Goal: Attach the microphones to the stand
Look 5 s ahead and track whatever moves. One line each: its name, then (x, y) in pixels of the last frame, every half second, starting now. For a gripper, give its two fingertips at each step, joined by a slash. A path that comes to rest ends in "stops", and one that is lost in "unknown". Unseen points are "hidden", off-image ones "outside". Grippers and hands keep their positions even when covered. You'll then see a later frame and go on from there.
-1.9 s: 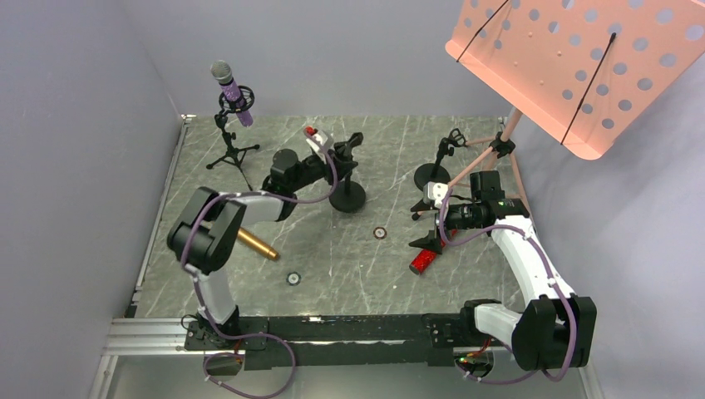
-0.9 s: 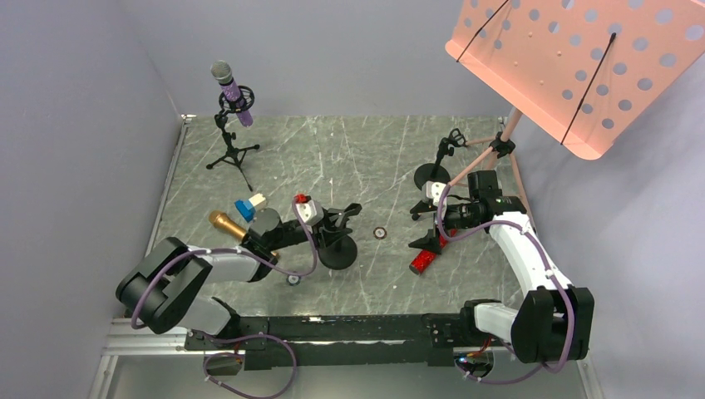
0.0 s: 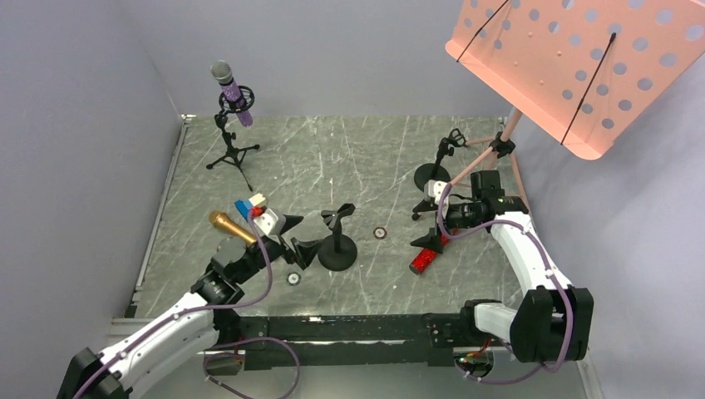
red glitter microphone: (437, 244) (437, 244) (437, 244) (437, 244) (437, 245) (435, 247) (433, 250) (426, 251) (413, 242) (406, 215) (400, 196)
robot's left gripper: (303, 218)/(325, 239) (282, 222)/(309, 231) (274, 239)/(301, 238) (267, 240)/(295, 237) (264, 245)/(291, 241) (261, 249)/(288, 244) (260, 251)/(287, 246) (260, 251)/(287, 246) (263, 251)/(289, 248) (288, 230)/(307, 240) (349, 202)/(359, 221)
robot's right gripper: (411, 242)/(413, 211) (419, 234)/(425, 204) (420, 231)/(428, 203) (434, 216)/(457, 204) (434, 222)/(459, 232) (430, 228)/(457, 240) (429, 239)/(442, 242) (418, 248)/(430, 251) (404, 244)/(414, 245) (398, 208)/(404, 201) (395, 203)/(396, 191)

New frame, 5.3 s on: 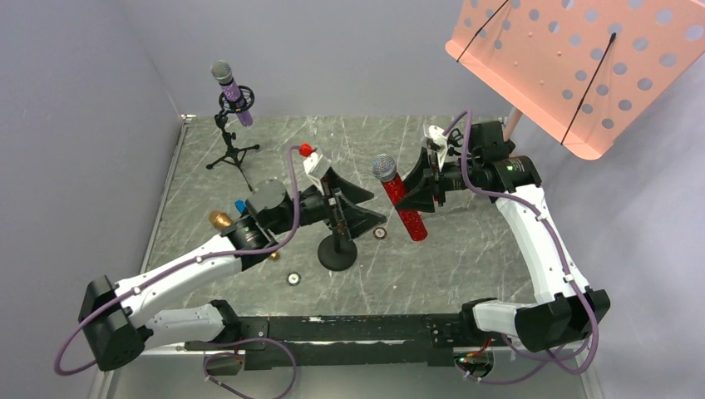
red glitter microphone: (399, 196) (398, 199) (398, 201) (399, 204) (403, 202) (397, 193) (396, 190) (392, 188) (390, 192) (387, 197) (384, 203)
robot's left gripper: (373, 195)/(386, 216) (391, 183)/(406, 204) (402, 180)/(407, 187) (404, 183)/(410, 194) (411, 181)/(416, 193) (404, 174)/(409, 186) (401, 167)/(406, 181) (400, 168)/(404, 180) (388, 161)/(398, 190) (324, 190)/(341, 228) (317, 219)/(333, 252)
robot's right gripper: (395, 204)/(394, 192) (395, 208)/(393, 196) (394, 210)/(393, 198) (395, 216)/(393, 199) (393, 218)/(387, 191) (395, 242)/(391, 211) (391, 236)/(387, 211) (389, 226)/(387, 216) (390, 228)/(387, 217) (390, 219)/(389, 207) (395, 235)/(394, 223)

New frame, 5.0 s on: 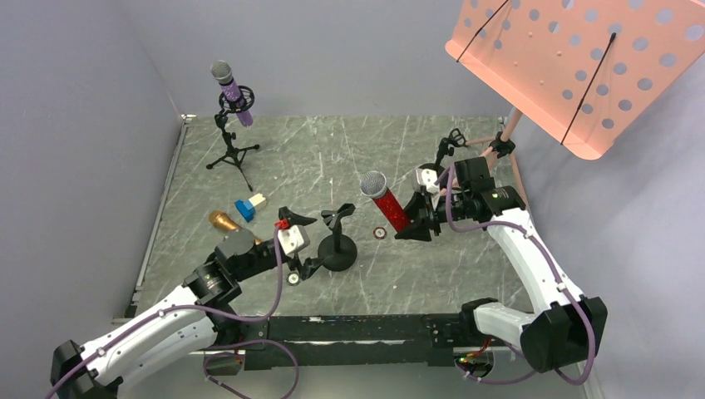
red glitter microphone: (384, 202) (385, 208) (386, 208) (384, 208) (378, 202) (357, 200) (349, 200) stops
robot's left gripper: (317, 220)/(332, 253) (318, 202)/(337, 231) (326, 205)/(338, 227) (333, 215)/(337, 223) (331, 215)/(334, 223) (330, 215)/(333, 224) (329, 214)/(332, 223) (328, 213)/(333, 226) (319, 202)/(333, 233) (302, 211)/(319, 240) (299, 226)/(317, 249)
robot's right gripper: (395, 234)/(394, 221) (395, 240)/(394, 227) (395, 240)/(394, 227) (396, 240)/(394, 227) (390, 234)/(388, 222) (368, 221)/(365, 209) (350, 225)/(346, 213) (350, 227)/(346, 215) (350, 233)/(344, 213) (364, 221)/(361, 192) (390, 229)/(389, 197)

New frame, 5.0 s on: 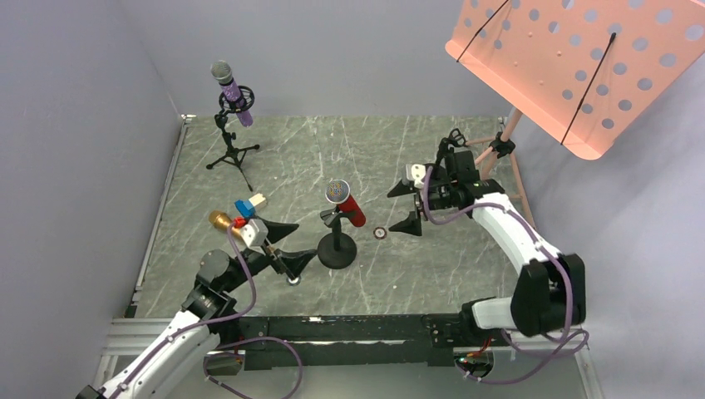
black round-base mic stand with spring clip: (338, 241) (338, 241) (338, 241) (338, 241) (332, 232) (318, 182) (306, 144) (301, 139) (299, 144) stops
red glitter microphone: (346, 203) (346, 203) (346, 203) (346, 203) (346, 190) (327, 134) (308, 96) (304, 91) (301, 97) stops
robot's left gripper: (299, 226)/(317, 249) (311, 228)/(328, 254) (326, 218)/(340, 241) (339, 221)/(344, 231) (337, 218)/(341, 225) (321, 158)/(326, 163) (304, 117)/(309, 121) (301, 120)/(306, 123) (297, 129)/(302, 133) (283, 134)/(305, 146) (262, 166)/(288, 171)
robot's right gripper: (388, 228)/(387, 197) (406, 235)/(412, 205) (407, 236)/(413, 205) (406, 237)/(413, 207) (407, 237)/(413, 207) (407, 238)/(413, 208) (407, 239)/(412, 209) (406, 239)/(411, 211) (407, 240)/(411, 211) (407, 239)/(412, 211) (411, 236)/(417, 207)

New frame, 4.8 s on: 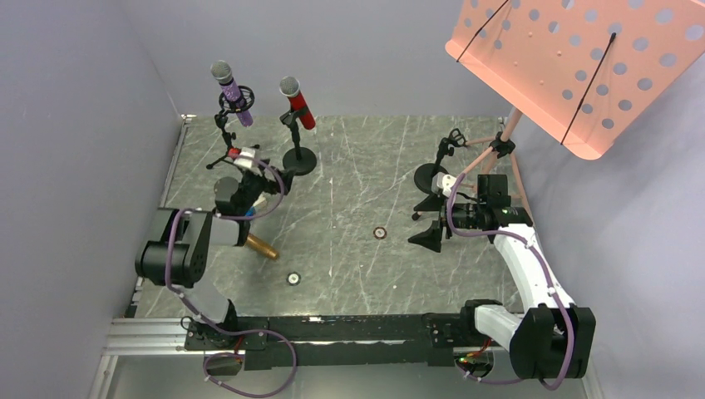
black round-base mic stand with ring holder: (437, 166) (437, 166) (437, 166) (437, 166) (437, 166) (437, 166) (437, 166) (437, 166) (436, 166) (435, 165) (419, 178)
robot's left gripper: (270, 159)/(295, 168) (238, 155)/(267, 152) (236, 206)/(267, 209) stops
robot's right gripper: (408, 238)/(414, 209) (414, 233)/(422, 204) (423, 230)/(434, 201) (423, 195)/(438, 164) (402, 165)/(429, 145) (439, 148)/(463, 125) (447, 147)/(456, 125) (449, 145)/(456, 127) (450, 157)/(455, 142) (455, 145)/(455, 144) (431, 146)/(431, 146)

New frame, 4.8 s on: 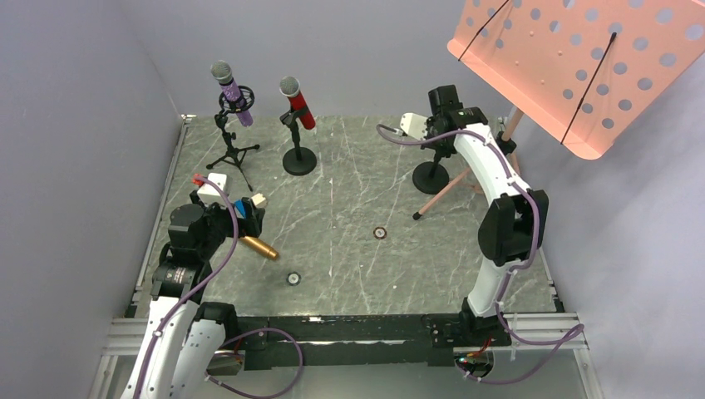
black round-base mic stand with ring holder: (434, 164) (400, 197) (367, 230) (354, 250) (354, 250) (354, 250) (354, 250) (354, 249) (350, 248) (355, 247) (356, 249)
robot's left gripper: (230, 204)/(263, 209) (231, 204)/(263, 209) (234, 203)/(266, 209) (234, 202)/(266, 208) (251, 202)/(279, 214) (316, 242)/(331, 271) (332, 238)/(350, 264) (351, 233)/(362, 249) (350, 244)/(352, 248) (363, 242)/(363, 246) (350, 226)/(356, 255)
robot's right gripper: (449, 145)/(449, 145) (396, 154)/(396, 154) (377, 196)/(377, 196) (362, 235)/(360, 226) (376, 235)/(368, 213) (406, 263)/(405, 232) (406, 251)/(407, 219) stops

